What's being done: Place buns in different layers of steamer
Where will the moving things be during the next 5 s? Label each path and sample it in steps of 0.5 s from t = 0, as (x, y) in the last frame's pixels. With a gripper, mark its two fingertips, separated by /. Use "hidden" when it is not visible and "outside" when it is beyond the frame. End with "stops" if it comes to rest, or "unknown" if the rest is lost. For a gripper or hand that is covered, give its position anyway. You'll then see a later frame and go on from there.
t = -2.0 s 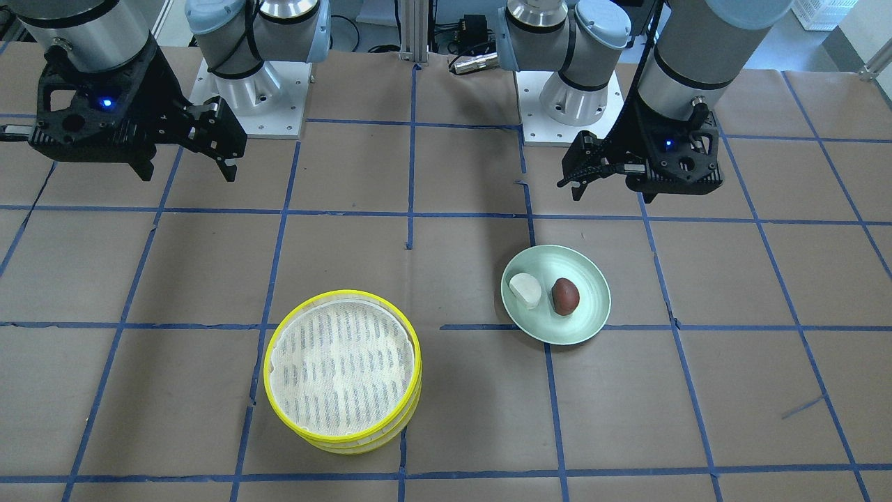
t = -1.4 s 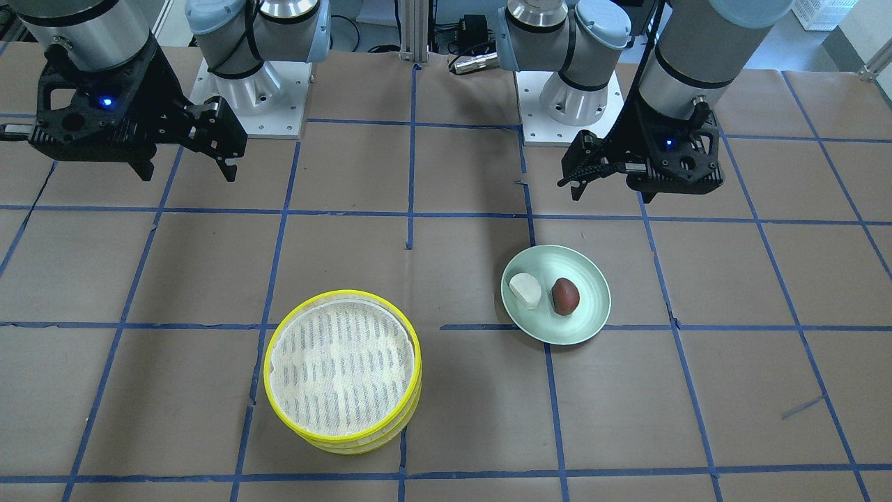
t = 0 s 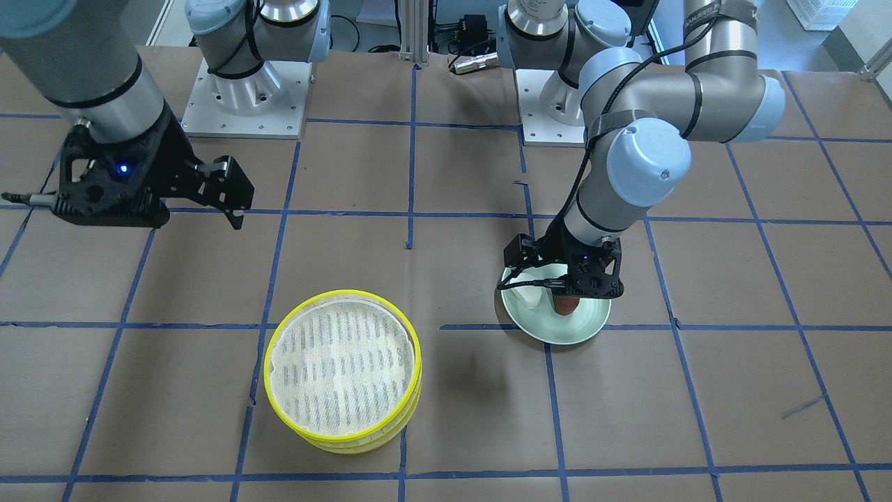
yellow-rimmed steamer layer: (343, 365) (343, 365) (343, 365) (343, 365) (320, 361) (293, 355) (266, 350) (230, 360) (195, 370) (174, 374) (173, 371)
white bun: (525, 290) (525, 290) hidden hidden hidden hidden (546, 322) (484, 344) (422, 366) (388, 379) (394, 382)
robot's left gripper: (568, 274)/(516, 272) (546, 289)/(498, 286) (545, 289)/(498, 287) (537, 290)/(504, 288) (521, 293)/(518, 292) (537, 307)/(534, 307) (545, 312)/(542, 312) (482, 314)/(479, 314) (409, 348)/(406, 348) (385, 373)/(382, 373) (404, 369)/(365, 371)
robot's right gripper: (237, 225)/(165, 223) (255, 288)/(188, 287) (292, 342)/(229, 344) (301, 367)/(242, 367) (286, 368)/(263, 368) (271, 365)/(265, 365) (195, 344)/(189, 343) (125, 354)/(119, 354) (101, 374)/(95, 374) (96, 379)/(90, 379) (95, 378)/(88, 379)

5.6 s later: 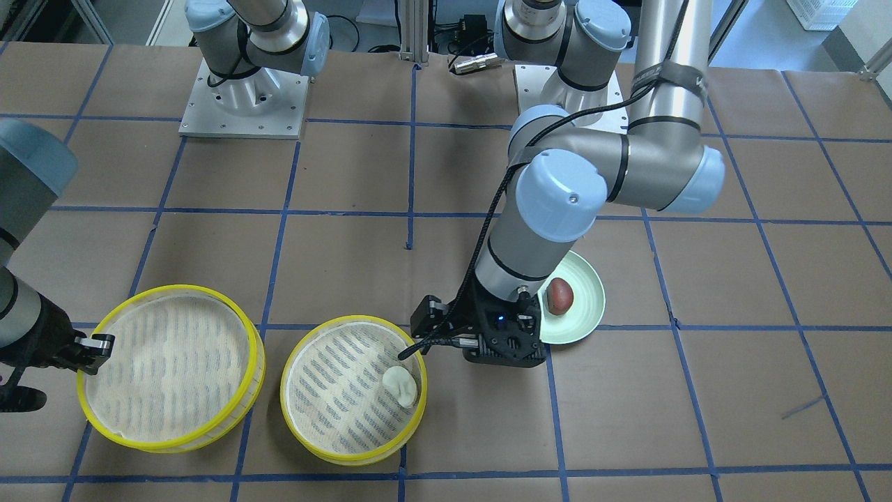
yellow-rimmed steamer layer: (171, 368) (255, 370) (338, 372) (358, 373) (352, 374) stops
brown bun: (559, 296) (559, 296) (559, 296) (559, 297) (558, 299) (554, 303) (533, 315) (511, 327) (452, 335) (378, 358) (337, 393)
robot's left gripper: (485, 354)/(427, 349) (584, 314)/(534, 307) (588, 302)/(540, 297) (586, 308)/(540, 304) (579, 305)/(538, 301) (566, 306)/(547, 304) (568, 318)/(562, 318) (546, 331)/(542, 331) (457, 325)/(453, 326) (379, 356)/(375, 356) (383, 359)/(342, 364)
robot's right gripper: (96, 369)/(89, 369) (193, 361)/(187, 361) (287, 355)/(281, 353) (285, 363)/(280, 362) (276, 364)/(271, 363) (277, 362)/(272, 361) (291, 362)/(249, 355) (260, 299)/(197, 287) (246, 175)/(176, 164) (239, 162)/(166, 150) (249, 163)/(175, 153)

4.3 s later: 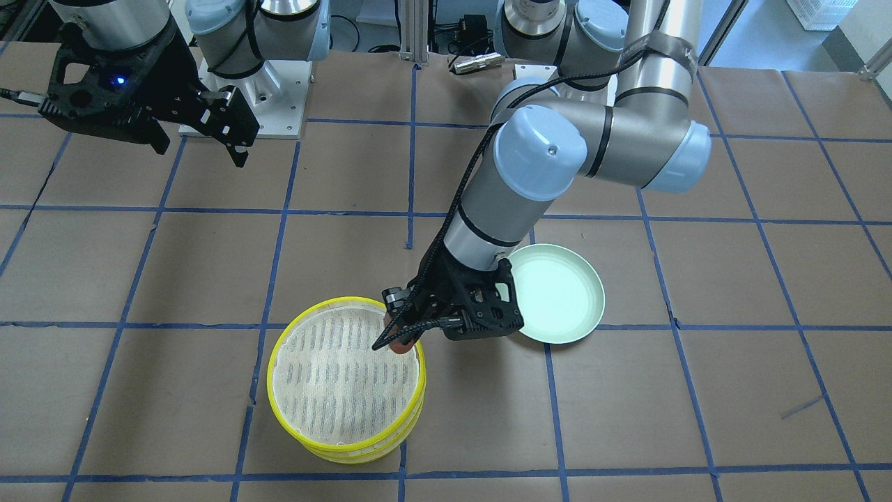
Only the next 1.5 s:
brown bun: (401, 339) (348, 384) (330, 399) (317, 410)
robot's left gripper: (411, 336)/(406, 337) (375, 362)/(350, 365) (410, 351)/(351, 349) (528, 295)/(463, 284)

